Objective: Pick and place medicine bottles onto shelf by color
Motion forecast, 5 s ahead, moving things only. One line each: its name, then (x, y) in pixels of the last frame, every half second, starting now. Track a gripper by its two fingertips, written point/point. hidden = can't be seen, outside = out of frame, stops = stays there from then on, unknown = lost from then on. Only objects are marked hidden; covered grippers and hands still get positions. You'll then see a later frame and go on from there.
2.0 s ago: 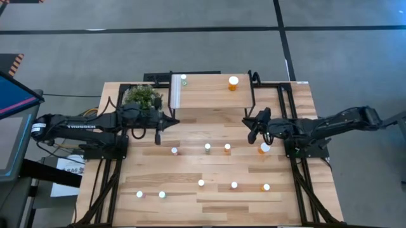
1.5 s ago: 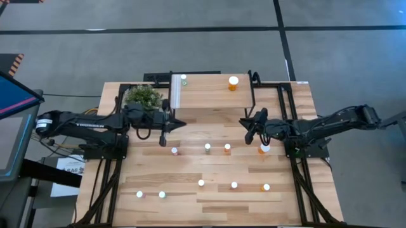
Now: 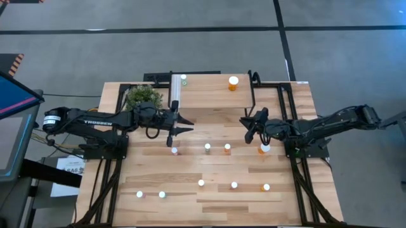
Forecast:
robot's left gripper: (194, 124)/(194, 128) (194, 125)/(193, 129) (194, 125)/(193, 129) (193, 126)/(193, 130) (194, 122)/(194, 126) (194, 130)/(193, 134) (193, 130)/(193, 134) (186, 137)/(186, 141) (177, 141)/(177, 144) (177, 140)/(177, 146) (179, 142)/(178, 149)

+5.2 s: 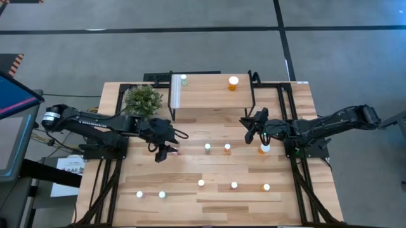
small pink medicine bottle: (175, 151) (175, 151) (175, 151) (175, 151) (175, 151) (175, 151) (177, 145) (180, 117) (182, 92) (188, 89) (189, 90)
robot's left gripper: (178, 143)/(178, 150) (183, 144)/(183, 150) (177, 145)/(178, 151) (172, 144)/(174, 154) (174, 147)/(176, 157) (175, 149)/(176, 155) (178, 147)/(179, 151) (183, 110)/(184, 114) (180, 90)/(181, 94) (188, 89)/(189, 93) (188, 89)/(189, 93)

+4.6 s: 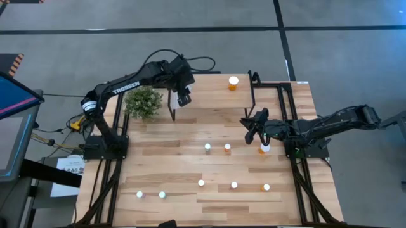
robot's left gripper: (188, 89)/(189, 93) (188, 90)/(189, 93) (183, 87)/(185, 91) (182, 87)/(184, 90) (184, 89)/(186, 93) (182, 89)/(184, 94) (178, 85)/(181, 91) (177, 100)/(179, 107) (173, 140)/(174, 146) (173, 159)/(173, 166) (179, 170)/(180, 176)

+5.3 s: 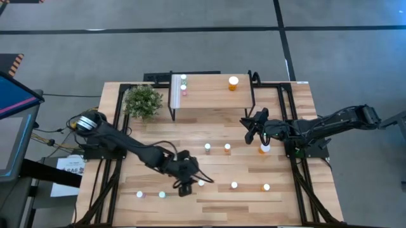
small orange medicine bottle: (201, 184) (201, 184) hidden hidden hidden (198, 155) (193, 134) (185, 99) stops
robot's left gripper: (196, 174)/(197, 182) (200, 172)/(201, 184) (202, 175)/(202, 187) (203, 177)/(203, 189) (203, 180)/(203, 186) (200, 167)/(201, 172) (189, 115)/(191, 118) (183, 97)/(186, 100) (182, 96)/(185, 99) stops

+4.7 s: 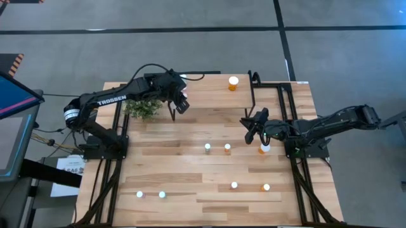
robot's left gripper: (182, 94)/(186, 98) (181, 92)/(185, 97) (174, 86)/(178, 90) (178, 98)/(181, 104) (190, 114)/(192, 121) (194, 120)/(195, 127) (197, 124)/(197, 131) (199, 128)/(199, 136) (202, 132)/(201, 140) stops

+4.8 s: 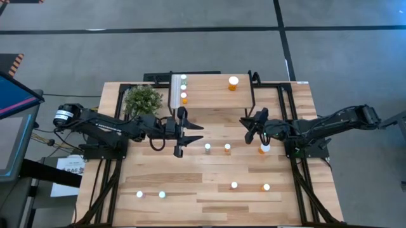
small orange medicine bottle: (227, 148) (227, 148) (227, 148) (227, 148) (227, 148) (227, 148) (227, 148) (222, 151) (214, 154) (209, 157) (210, 157)
robot's left gripper: (204, 129)/(203, 136) (204, 131)/(203, 139) (204, 132)/(203, 139) (204, 132)/(203, 139) (204, 132)/(203, 139) (204, 132)/(203, 139) (204, 132)/(203, 139) (204, 133)/(204, 140) (204, 133)/(204, 140) (204, 134)/(204, 140) (201, 149)/(202, 155)
robot's right gripper: (239, 120)/(241, 118) (238, 122)/(239, 120) (235, 137)/(235, 134) (230, 146)/(231, 144) (226, 148)/(227, 146) (226, 144)/(227, 141) (225, 146)/(228, 141) (226, 151)/(229, 143) (224, 151)/(227, 144) stops

